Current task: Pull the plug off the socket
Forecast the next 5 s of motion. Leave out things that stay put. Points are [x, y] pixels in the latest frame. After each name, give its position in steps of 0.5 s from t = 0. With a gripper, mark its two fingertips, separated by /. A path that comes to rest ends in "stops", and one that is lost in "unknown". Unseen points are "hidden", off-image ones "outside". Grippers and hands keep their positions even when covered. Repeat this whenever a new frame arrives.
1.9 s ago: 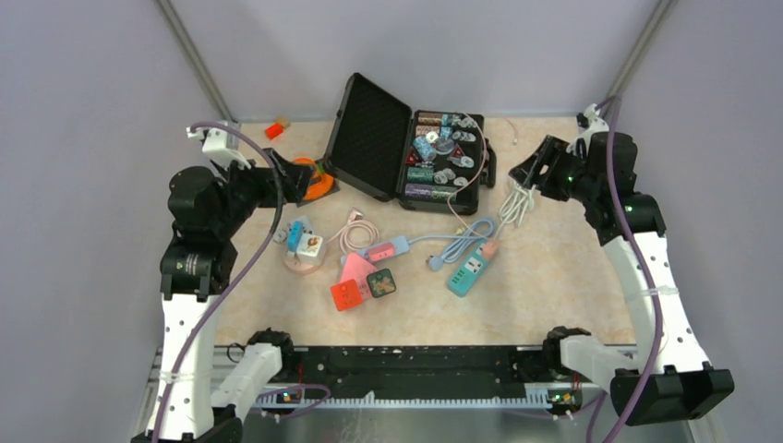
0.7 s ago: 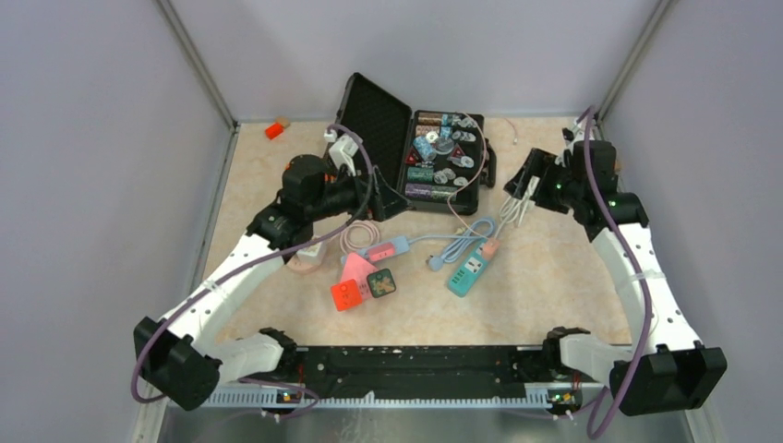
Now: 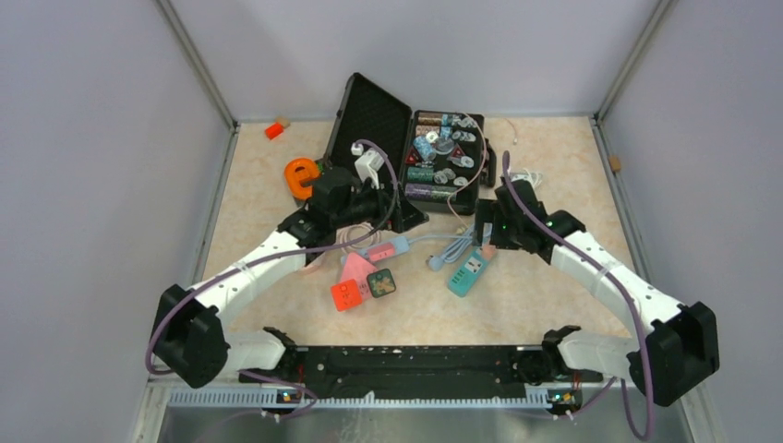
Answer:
peach charger plug: [489, 250] [489, 250] [491, 252] [492, 253] [492, 253] [492, 252] [499, 246] [518, 233] [534, 243] [538, 237] [542, 231]
robot's left gripper: [405, 210]/[427, 216] [424, 227]/[445, 229] [452, 241]/[470, 245] [462, 253]/[476, 256] [469, 261]/[484, 266] [469, 268]/[479, 271] [472, 268]/[480, 270] [469, 261]/[487, 269] [457, 220]/[485, 231] [395, 201]/[431, 208] [361, 191]/[398, 193]
robot's right gripper: [476, 237]/[512, 240] [482, 241]/[510, 246] [488, 244]/[502, 247] [485, 243]/[510, 246] [490, 246]/[501, 248] [490, 245]/[500, 247] [493, 228]/[503, 231] [521, 220]/[531, 224] [534, 238]/[543, 241] [523, 232]/[551, 244] [487, 196]/[512, 205]

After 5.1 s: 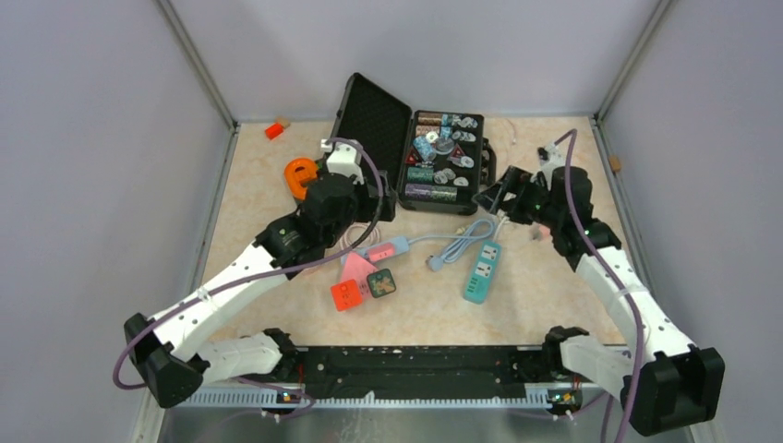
pink flat plug adapter: [382, 253] [382, 253] [382, 253] [382, 253] [380, 249] [402, 259] [410, 263] stops
light blue power strip: [377, 253] [377, 253] [377, 253] [377, 253] [377, 251] [396, 262] [401, 268] stops
pink triangular socket: [360, 275] [360, 275] [360, 275] [360, 275] [364, 275] [399, 290] [406, 294] stops
dark green cube adapter: [380, 283] [380, 283] [380, 283] [382, 282] [388, 279] [422, 286] [432, 289] stops
red cube adapter: [347, 295] [347, 295] [347, 295] [349, 295] [357, 296] [400, 313] [412, 317] stops
robot's left gripper: [357, 191]/[395, 193] [333, 213]/[371, 212] [316, 233]/[353, 228] [311, 242]/[347, 235] [312, 250]/[347, 244] [347, 247]/[381, 249] [369, 259]/[398, 263] [369, 277]/[395, 281] [376, 282]/[394, 286] [381, 280]/[394, 283] [383, 281]/[395, 281]
robot's right gripper: [474, 197]/[497, 204] [405, 240]/[431, 243] [381, 250]/[406, 258] [378, 250]/[390, 259] [383, 248]/[385, 250] [406, 257]/[408, 258] [410, 259]/[420, 262] [407, 259]/[413, 262] stops

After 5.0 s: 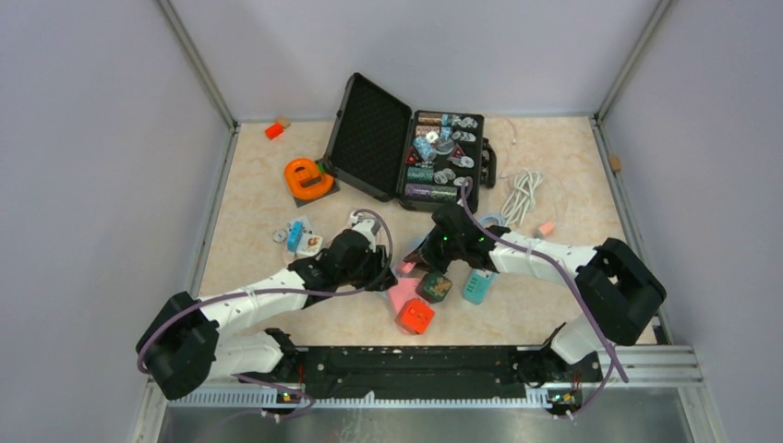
pink flat plug adapter: [410, 263] [401, 245] [442, 224] [477, 233] [505, 247] [519, 253] [520, 261] [520, 264] [520, 264] hidden hidden
robot's left gripper: [383, 280]/[395, 281] [385, 281]/[394, 281] [377, 271]/[394, 272] [380, 234]/[408, 237] [375, 232]/[407, 235] [373, 232]/[406, 237] [373, 232]/[405, 236] [373, 232]/[405, 237] [381, 243]/[412, 248] [382, 250]/[412, 253] [373, 243]/[404, 245]
robot's right gripper: [407, 260]/[409, 263] [399, 244]/[401, 247] [441, 225]/[443, 228] [514, 244]/[516, 247] [516, 250]/[518, 253] [518, 251]/[521, 254] [520, 260]/[531, 274] [528, 245]/[542, 262] [466, 245]/[486, 263] [419, 265]/[447, 281] [424, 271]/[440, 280]

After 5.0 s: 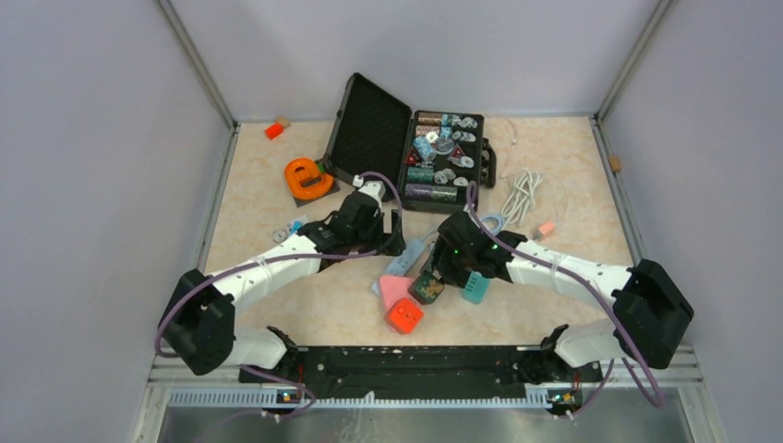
dark green cube adapter: [426, 288] [426, 288] [426, 288] [422, 283] [422, 278] [421, 278] [424, 278] [425, 274] [425, 272] stops
red cube adapter: [405, 316] [405, 316] [405, 316] [402, 311] [406, 308] [407, 307] [412, 307] [416, 305] [417, 303] [421, 302] [425, 301]
robot's left gripper: [372, 243]/[404, 245] [364, 247]/[396, 249] [363, 248]/[396, 250] [364, 255]/[395, 258] [366, 272]/[395, 275] [366, 281]/[394, 282] [373, 286]/[397, 284] [374, 287]/[398, 283] stops
robot's right gripper: [423, 270]/[439, 279] [423, 259]/[452, 273] [418, 271]/[442, 294] [417, 270]/[434, 282] [411, 264]/[439, 275] [412, 269]/[432, 277] [415, 269]/[434, 276] [413, 267]/[433, 272] [413, 266]/[433, 269] [414, 265]/[434, 268] [416, 264]/[437, 264]

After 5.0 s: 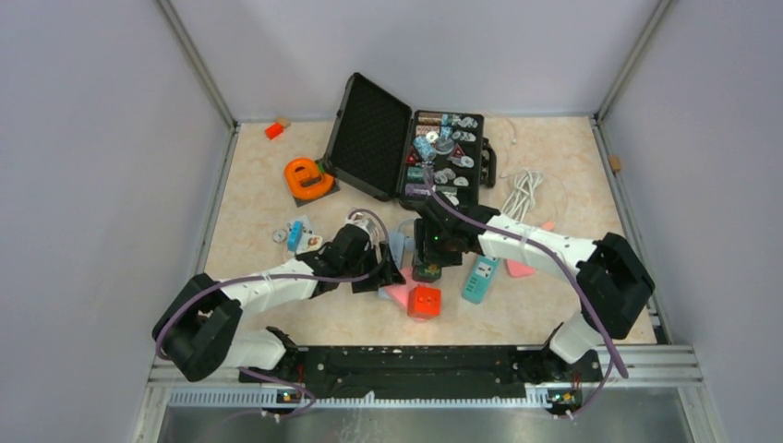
dark green cube adapter: [427, 268] [424, 261] [451, 240] [464, 235] [461, 247] [461, 252] [461, 252] hidden hidden [461, 252] [461, 252]
robot's left gripper: [379, 287]/[402, 282] [380, 286]/[402, 281] [373, 284]/[402, 279] [365, 274]/[396, 271] [359, 263]/[391, 259] [357, 263]/[388, 259] [356, 263]/[388, 259] [365, 273]/[395, 270] [368, 283]/[398, 279] [377, 288]/[401, 284] [378, 289]/[401, 285]
robot's right gripper: [416, 264]/[437, 264] [417, 259]/[438, 261] [441, 221]/[462, 225] [460, 230]/[480, 235] [446, 246]/[464, 248] [449, 238]/[478, 241] [434, 229]/[464, 235] [411, 285]/[445, 291] [409, 293]/[431, 299] stops

